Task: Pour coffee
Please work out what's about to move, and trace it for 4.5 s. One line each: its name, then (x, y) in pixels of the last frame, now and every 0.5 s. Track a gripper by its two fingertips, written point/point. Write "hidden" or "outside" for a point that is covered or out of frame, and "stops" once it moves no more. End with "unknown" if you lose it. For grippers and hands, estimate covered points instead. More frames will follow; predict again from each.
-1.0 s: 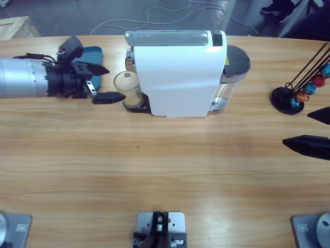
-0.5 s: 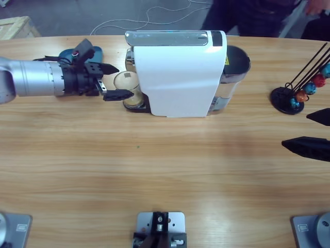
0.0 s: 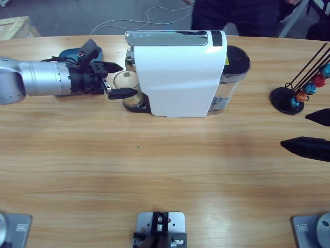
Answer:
glass cup of coffee: (129, 89) (128, 88) (129, 90) (105, 81) (59, 59) (62, 60) (66, 62) stops
left gripper: (123, 69)/(138, 92) (124, 71)/(138, 91) (127, 75)/(139, 95) (97, 66)/(113, 83) (56, 48)/(69, 54) (45, 49)/(58, 54) (33, 50)/(48, 53) (23, 61)/(36, 66) (13, 89)/(23, 99) (4, 117)/(9, 133)
right gripper: (305, 117)/(280, 143) (302, 118)/(277, 144) (302, 118)/(277, 144) (302, 118)/(277, 144) (301, 117)/(276, 144) (303, 113)/(278, 139) (305, 109)/(280, 134) (309, 107)/(284, 132) (318, 110)/(293, 134) (327, 112)/(301, 137)

